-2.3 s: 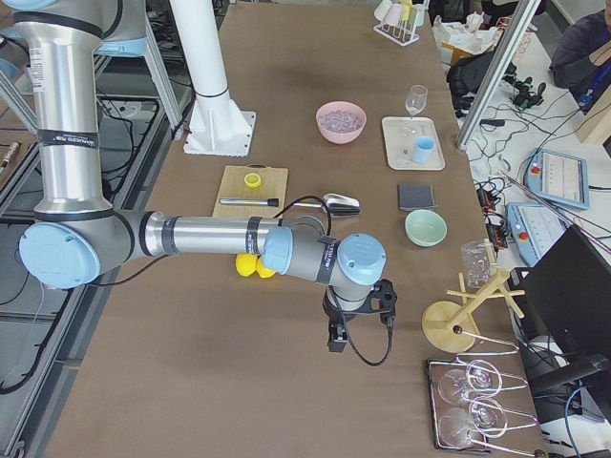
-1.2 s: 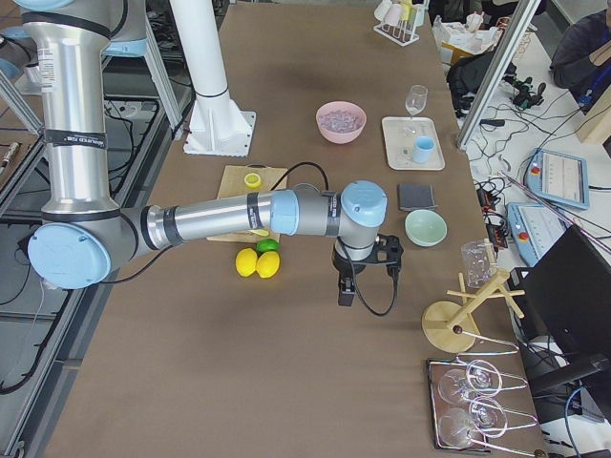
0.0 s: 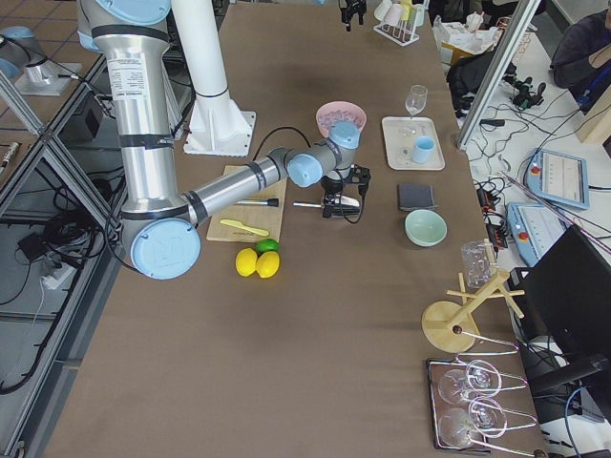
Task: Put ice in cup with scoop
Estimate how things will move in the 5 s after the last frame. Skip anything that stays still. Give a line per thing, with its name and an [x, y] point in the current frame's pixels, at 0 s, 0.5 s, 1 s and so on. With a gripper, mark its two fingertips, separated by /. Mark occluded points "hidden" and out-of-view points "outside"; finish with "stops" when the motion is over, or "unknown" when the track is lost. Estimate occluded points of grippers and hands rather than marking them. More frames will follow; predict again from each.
metal ice scoop: [333, 204] [333, 204] [333, 204] [333, 204] [333, 204] [333, 203] [332, 201] [331, 198] [333, 190] [337, 179] [342, 172]
robot's left gripper: [361, 26]/[349, 32] [361, 42]/[347, 46] [367, 54]/[350, 57] [373, 66]/[355, 69] [371, 69]/[353, 72] [364, 80]/[345, 81] [362, 89]/[343, 90] [365, 95]/[346, 97] [361, 99]/[342, 101] [359, 101]/[340, 102] [357, 106]/[337, 108]
robot's right gripper: [329, 195]/[326, 217] [326, 199]/[322, 219] [324, 192]/[320, 212] [315, 196]/[312, 215] [312, 200]/[311, 217] [312, 203]/[311, 213] [311, 204]/[311, 211] [310, 200]/[309, 204] [300, 182]/[301, 186] [315, 187]/[318, 190] [321, 188]/[326, 191]

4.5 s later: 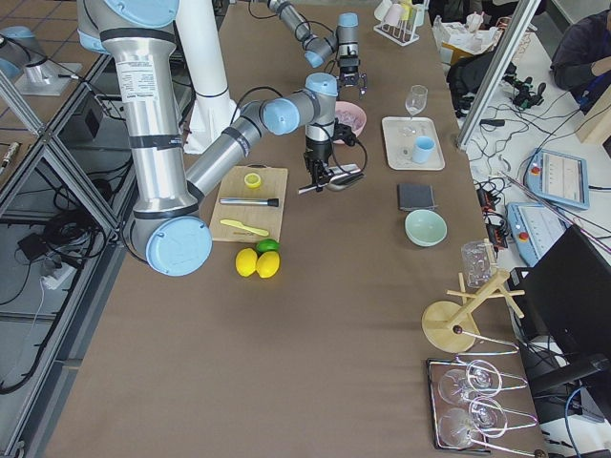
metal ice scoop: [337, 178] [343, 172] [347, 164] [345, 148] [343, 133] [341, 120] [338, 121] [336, 121] stops
robot's right gripper: [316, 187]/[319, 191] [322, 188]/[327, 191] [336, 174]/[343, 175] [337, 145]/[343, 147] [332, 144]/[338, 145] [333, 128]/[339, 131] [332, 125]/[337, 127] [329, 124]/[334, 126] [324, 125]/[329, 128] stops

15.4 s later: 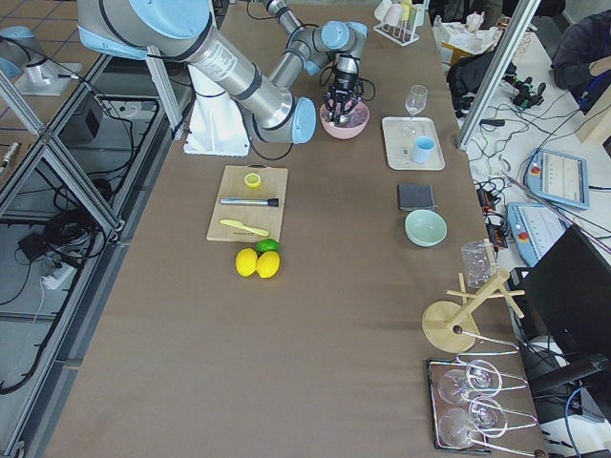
metal ice scoop: [339, 115] [340, 115] [341, 114] [339, 113] [338, 113] [332, 113] [329, 115] [327, 116] [330, 108] [333, 105] [336, 109]
robot's right gripper: [332, 123]/[337, 125] [333, 121]/[338, 122] [334, 119]/[339, 121] [334, 117]/[339, 118] [331, 119]/[336, 120] [326, 121]/[331, 122] [321, 124]/[327, 125] [318, 124]/[323, 126] [320, 109]/[325, 111] [326, 114]/[331, 115] [327, 121]/[333, 122]

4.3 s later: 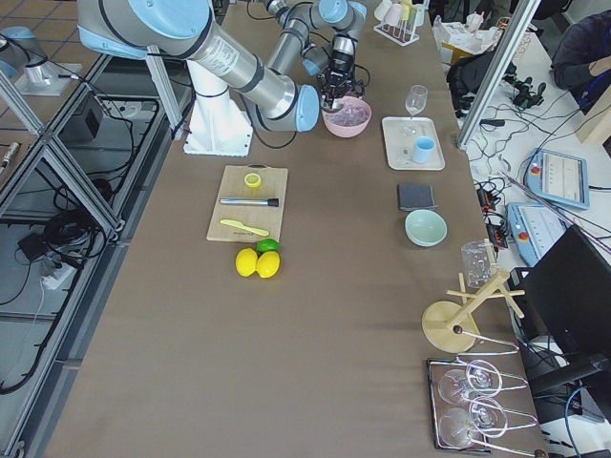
metal ice scoop: [332, 103] [335, 107] [337, 112] [339, 113] stops
robot's right gripper: [324, 108]/[330, 109] [327, 119]/[332, 121] [329, 121]/[334, 122] [332, 117]/[338, 118] [335, 118]/[340, 120] stops

